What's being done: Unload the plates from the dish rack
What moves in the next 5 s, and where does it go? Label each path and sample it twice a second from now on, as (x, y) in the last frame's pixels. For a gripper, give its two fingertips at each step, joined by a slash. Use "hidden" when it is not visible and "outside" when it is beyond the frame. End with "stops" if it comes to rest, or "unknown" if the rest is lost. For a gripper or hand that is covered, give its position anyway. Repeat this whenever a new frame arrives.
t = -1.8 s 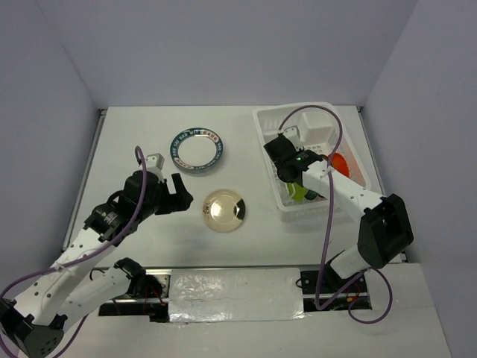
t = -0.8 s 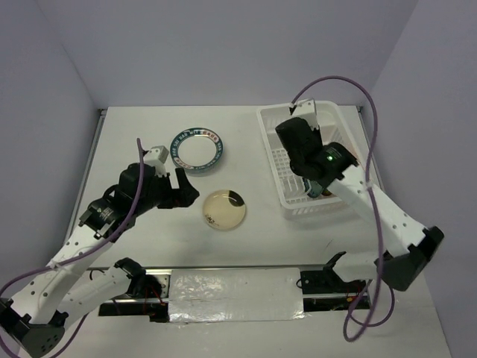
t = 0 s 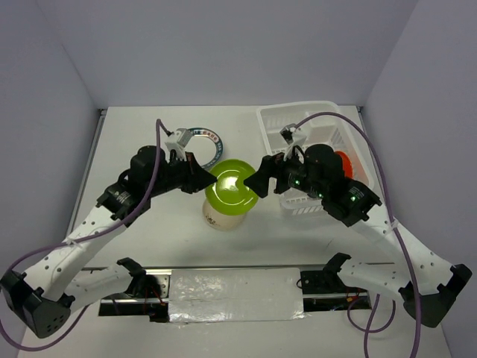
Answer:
lime green plate: (232, 187) (221, 206) (224, 208) stops
blue floral plate: (316, 180) (316, 180) (316, 180) (316, 180) (316, 179) hidden hidden (236, 185) (223, 197) (220, 206) (224, 207)
robot's left gripper: (215, 177)/(215, 177) (206, 198)/(208, 198) (195, 204)/(217, 201) (180, 192)/(204, 194) (176, 200)/(200, 204) (175, 200)/(199, 204) (183, 187)/(205, 192) (203, 178)/(214, 180) (202, 191)/(202, 191) (196, 205)/(217, 201) (188, 207)/(211, 205)
robot's right gripper: (245, 179)/(264, 171) (287, 170)/(317, 169) (304, 175)/(331, 174) (317, 178)/(329, 176) (324, 170)/(326, 170) (327, 165)/(329, 164) (299, 155)/(300, 154) (244, 186)/(245, 185) (264, 175)/(291, 170) (296, 173)/(325, 173) (324, 171)/(350, 170)

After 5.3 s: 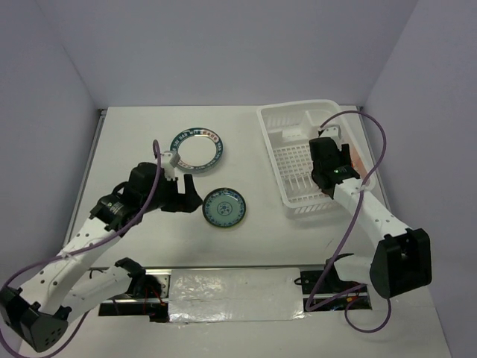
yellow patterned plate with brown rim: (328, 174) hidden hidden hidden (265, 158) (236, 184) (224, 192) (224, 203) stops
robot's left gripper: (178, 198)/(202, 200) (178, 203)/(201, 207) (179, 204)/(202, 209) (179, 204)/(202, 209) (190, 182)/(210, 190) (214, 176)/(215, 176) (205, 188)/(205, 188) (197, 204)/(218, 201) (180, 199)/(204, 201) (181, 205)/(204, 212) (183, 206)/(205, 214)
robot's right gripper: (332, 169)/(350, 167) (338, 168)/(341, 168) (340, 167)/(340, 167) (348, 155)/(348, 155) (293, 153)/(293, 153) (256, 177)/(256, 177) (275, 171)/(301, 169) (295, 172)/(324, 171) (330, 167)/(358, 166) (336, 154)/(358, 150) (346, 157)/(349, 156)

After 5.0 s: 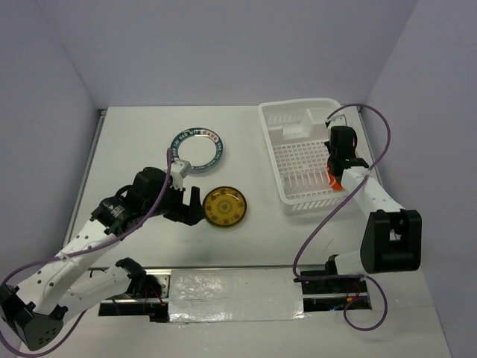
orange plate: (340, 169) (340, 166) (338, 166) hidden (255, 167) (233, 190) (224, 195) (218, 202) (221, 204) (224, 205) (225, 206)
robot's left gripper: (183, 206)/(205, 214) (184, 206)/(206, 215) (184, 207)/(206, 215) (182, 205)/(204, 213) (197, 164)/(214, 179) (218, 177)/(219, 178) (207, 184)/(207, 184) (196, 195)/(215, 194) (172, 194)/(198, 194) (107, 194)/(136, 183) (101, 197)/(131, 184)
robot's right gripper: (347, 157)/(349, 156) (345, 155)/(346, 155) (343, 155)/(344, 154) (352, 139)/(353, 139) (270, 153)/(271, 152) (246, 176)/(247, 176) (259, 181)/(280, 176) (274, 198)/(294, 193) (295, 193)/(321, 193) (333, 190)/(362, 190) (336, 194)/(366, 194)

